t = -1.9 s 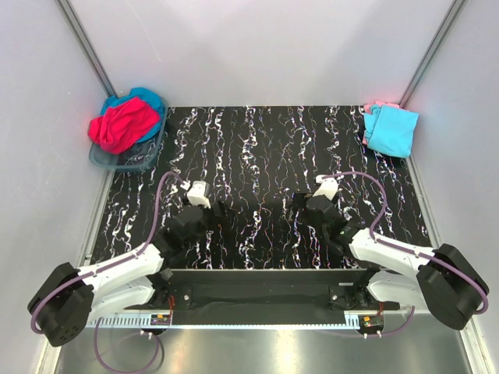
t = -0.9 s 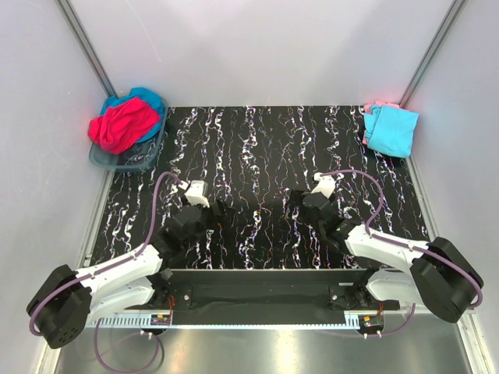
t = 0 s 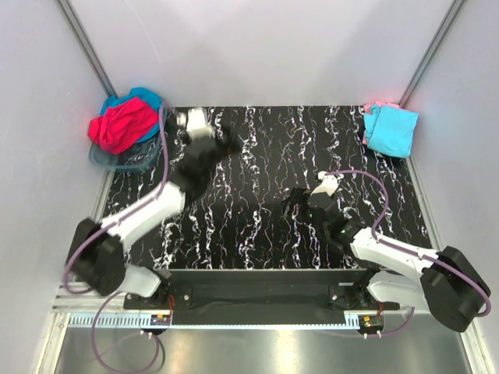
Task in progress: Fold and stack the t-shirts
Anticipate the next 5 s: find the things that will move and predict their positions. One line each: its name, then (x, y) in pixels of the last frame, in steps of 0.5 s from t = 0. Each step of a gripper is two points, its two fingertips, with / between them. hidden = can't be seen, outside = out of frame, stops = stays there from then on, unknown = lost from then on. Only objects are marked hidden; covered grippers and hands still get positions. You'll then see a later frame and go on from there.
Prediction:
red t-shirt: (123, 124) (123, 124) (123, 124) (123, 124) (123, 124) (138, 102) (263, 163) (245, 189) (226, 206) stops
left gripper: (227, 127)/(241, 146) (164, 96)/(176, 117) (79, 126)/(122, 124) (84, 118)/(126, 114) (111, 117)/(117, 117) (149, 70)/(152, 75) (221, 156)/(224, 160) (206, 177)/(217, 188) (191, 194)/(208, 208) (188, 203)/(207, 210) (191, 203)/(209, 210)
right gripper: (293, 189)/(283, 206) (295, 188)/(284, 206) (295, 189)/(284, 206) (295, 189)/(284, 206) (297, 189)/(285, 207) (295, 191)/(283, 209) (299, 189)/(288, 208) (297, 191)/(285, 208) (287, 192)/(278, 213) (284, 188)/(270, 210) (277, 182)/(261, 205)

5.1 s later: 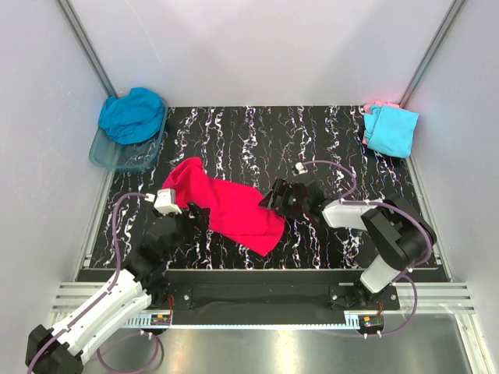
red t-shirt: (225, 206) (229, 205) (244, 194) (263, 183) (282, 187) (284, 183) (280, 190) (281, 190) (281, 176) stops
left gripper: (191, 203)/(210, 210) (191, 203)/(210, 210) (191, 203)/(211, 210) (195, 199)/(213, 209) (207, 191)/(221, 207) (223, 180)/(235, 198) (227, 206)/(244, 217) (217, 222)/(237, 231) (216, 239)/(234, 250) (223, 236)/(242, 248) (220, 234)/(238, 247)
right gripper: (276, 181)/(260, 204) (280, 196)/(273, 205) (292, 182)/(290, 186) (303, 153)/(301, 159) (314, 145)/(313, 150) (316, 140)/(315, 144) (300, 148)/(298, 153) (316, 144)/(315, 148) (307, 119)/(303, 126) (338, 119)/(321, 140) (331, 174)/(321, 194)

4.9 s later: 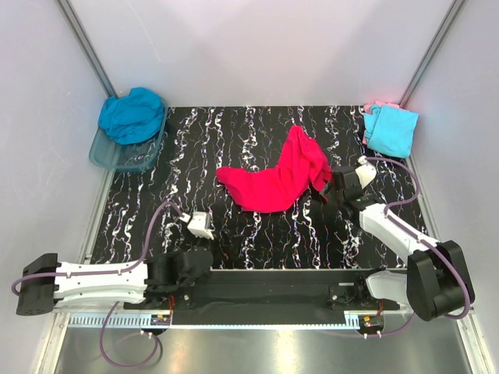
red t-shirt: (281, 176) (281, 176) (281, 176) (281, 176) (281, 177) (287, 160) (300, 132) (305, 144) (300, 145) (299, 115) (294, 118)
left gripper: (221, 234)/(239, 247) (218, 233)/(236, 245) (218, 233)/(236, 245) (219, 234)/(237, 246) (221, 237)/(241, 244) (219, 241)/(245, 245) (237, 228)/(266, 229) (241, 202)/(280, 197) (231, 197)/(272, 188) (236, 191)/(281, 187) (240, 196)/(282, 196)
right gripper: (332, 173)/(322, 193) (327, 178)/(317, 201) (321, 175)/(314, 195) (320, 185)/(317, 191) (311, 152)/(311, 155) (314, 96)/(313, 99) (318, 38)/(317, 41) (316, 51)/(314, 55) (309, 51)/(308, 55) (309, 18)/(307, 22) (313, 13)/(312, 17)

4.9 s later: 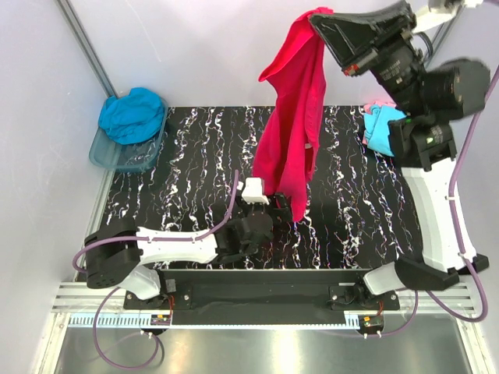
red t-shirt: (293, 118) (300, 118) (299, 127) (305, 134) (306, 136) (293, 150) (290, 154) stops
left gripper: (240, 196)/(282, 196) (241, 198)/(281, 198) (223, 196)/(268, 191) (193, 201)/(239, 193) (242, 195)/(266, 194) (259, 172)/(277, 167) (230, 156)/(268, 154) (238, 156)/(266, 154) (248, 156)/(275, 156) (248, 155)/(288, 160) (269, 154)/(278, 155)
right gripper: (311, 15)/(310, 19) (330, 0)/(330, 3) (334, 8)/(332, 12) (327, 13)/(325, 17) (314, 25)/(313, 29) (297, 53)/(296, 56) (297, 61)/(296, 64) (296, 62)/(295, 65) (293, 63)/(292, 66) (291, 65)/(290, 68) (291, 67)/(289, 70)

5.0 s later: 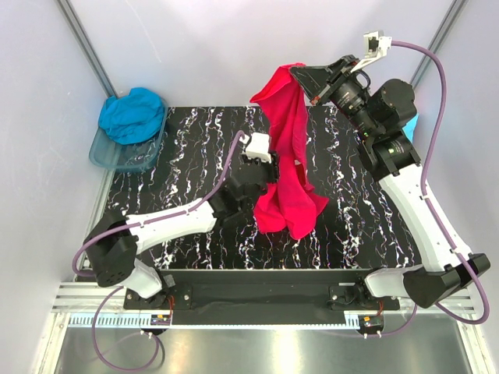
red t-shirt: (288, 156) (286, 157) (285, 158) (285, 160) (284, 162) (290, 152) (293, 145) (295, 143) (298, 142) stops
left gripper: (271, 153)/(277, 154) (249, 146)/(274, 148) (233, 142)/(270, 145) (242, 154)/(263, 156) (252, 165)/(257, 166) (249, 177)/(253, 179) (242, 187)/(246, 188) (239, 194)/(256, 197) (242, 201)/(274, 209) (247, 200)/(282, 208) (249, 200)/(285, 207)
right gripper: (291, 67)/(289, 70) (290, 67)/(288, 71) (288, 67)/(287, 70) (288, 64)/(286, 67) (288, 61)/(286, 64) (299, 41)/(297, 44) (309, 31)/(307, 35) (311, 29)/(310, 33) (313, 29)/(311, 33) stops

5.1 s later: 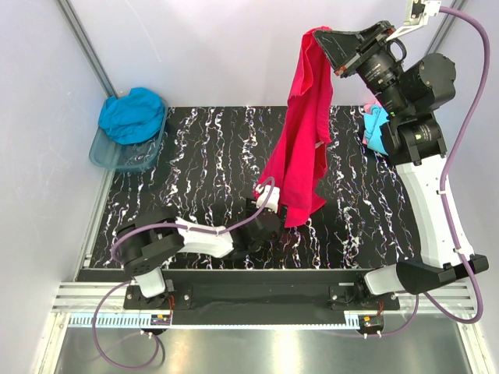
red t-shirt: (300, 141) (301, 141) (283, 162) (281, 177) (281, 182) (274, 182) (267, 181) (275, 184) (295, 190) (290, 193) (277, 194)
left gripper: (249, 199)/(285, 206) (270, 205)/(275, 206) (209, 202)/(214, 204) (158, 192)/(163, 194) (151, 179)/(156, 180) (171, 165)/(176, 167) (191, 152)/(195, 155) (169, 152)/(174, 155) (112, 162)/(118, 165) (131, 158)/(137, 160) (177, 147)/(182, 150)
right gripper: (315, 30)/(313, 34) (317, 30)/(315, 34) (326, 54)/(325, 58) (363, 85)/(361, 88) (378, 99)/(376, 103) (364, 98)/(362, 102) (350, 96)/(348, 100) (387, 112)/(385, 116) (464, 141)/(462, 146) (444, 140)/(442, 145) (389, 128)/(386, 133)

